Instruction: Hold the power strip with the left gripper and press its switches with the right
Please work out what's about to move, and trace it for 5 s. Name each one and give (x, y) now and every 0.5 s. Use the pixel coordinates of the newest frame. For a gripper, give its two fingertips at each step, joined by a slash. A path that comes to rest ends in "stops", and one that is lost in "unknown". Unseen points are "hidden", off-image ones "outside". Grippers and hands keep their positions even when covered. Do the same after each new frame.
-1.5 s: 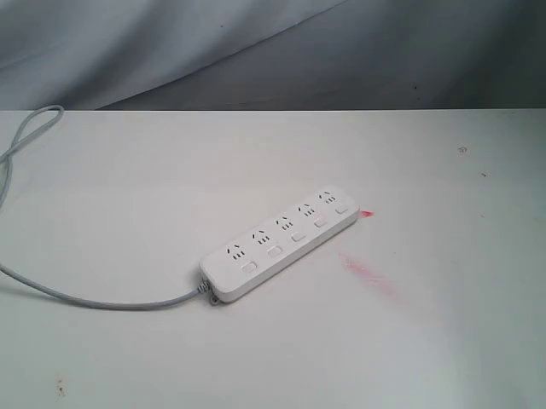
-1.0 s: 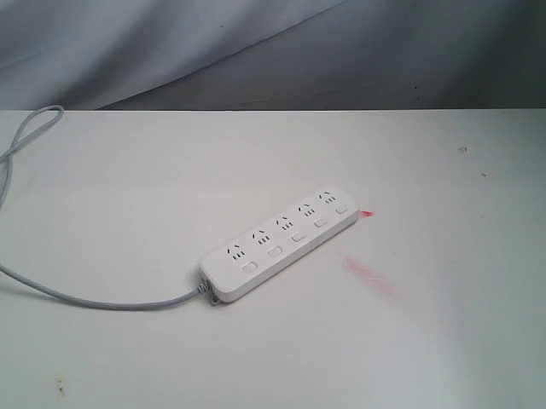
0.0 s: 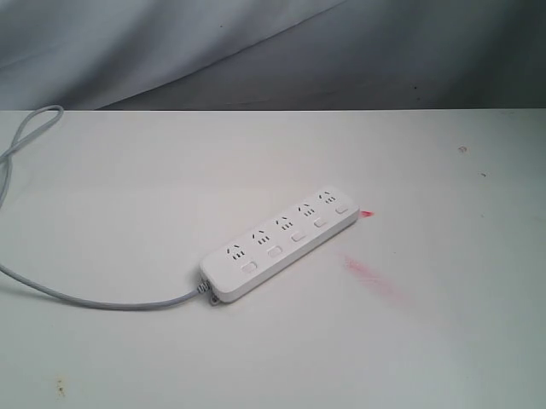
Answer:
robot's left gripper: outside outside (127, 62)/(127, 62) (172, 86)/(172, 86) (209, 187)/(209, 187) (235, 227)/(235, 227) (221, 259)/(221, 259) (222, 273)/(222, 273) stops
robot's right gripper: outside (508, 89)/(508, 89) (452, 81)/(452, 81) (405, 128)/(405, 128) (378, 144)/(378, 144) (352, 163)/(352, 163) (347, 162)/(347, 162) (346, 167)/(346, 167) (341, 191)/(341, 191) (344, 216)/(344, 216) (342, 208)/(342, 208)

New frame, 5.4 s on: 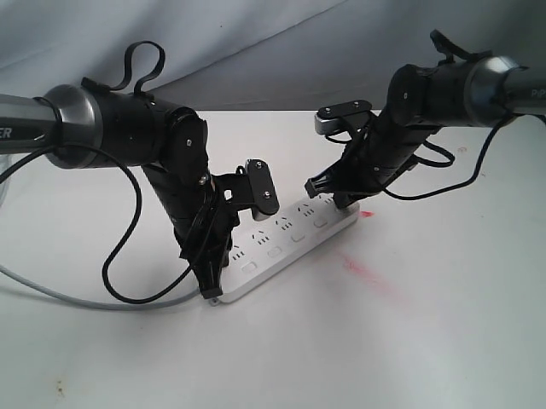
robot's right gripper: (338, 206)/(338, 206) (340, 211)/(340, 211) (338, 216)/(338, 216) (338, 216)/(338, 216) (329, 220)/(329, 220) (318, 220)/(318, 220) (317, 218)/(317, 218) (319, 218)/(319, 218) (319, 220)/(319, 220) (319, 227)/(319, 227) (321, 231)/(321, 231)

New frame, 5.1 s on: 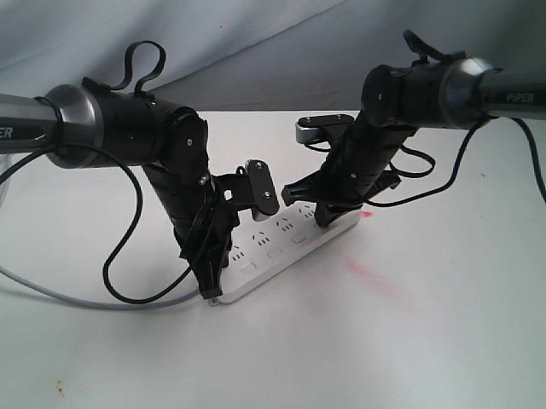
robot's right gripper: (321, 231)/(321, 231) (322, 232)/(322, 232) (322, 226)/(322, 226) (317, 234)/(317, 234) (306, 232)/(306, 232) (298, 234)/(298, 234) (298, 239)/(298, 239) (292, 248)/(292, 248) (294, 247)/(294, 247) (296, 236)/(296, 236) (300, 230)/(300, 230)

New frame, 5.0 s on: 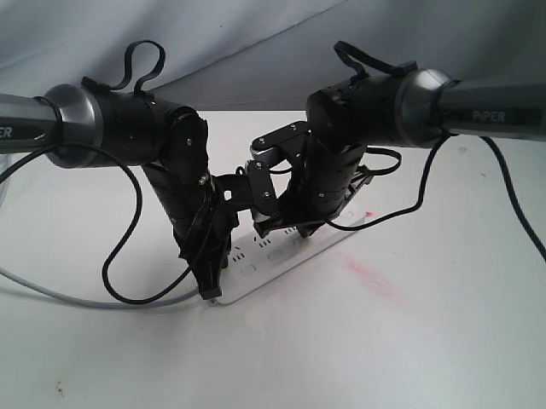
robot's left gripper: (223, 276)/(223, 276) (223, 276)/(223, 276) (227, 275)/(227, 275) (231, 274)/(231, 274) (241, 112)/(241, 112) (129, 20)/(129, 20) outside outside outside stops
robot's right gripper: (300, 230)/(300, 230) (304, 221)/(304, 221) (330, 191)/(330, 191) (424, 208)/(424, 208) (490, 136)/(490, 136) (536, 149)/(536, 149) outside outside outside stops

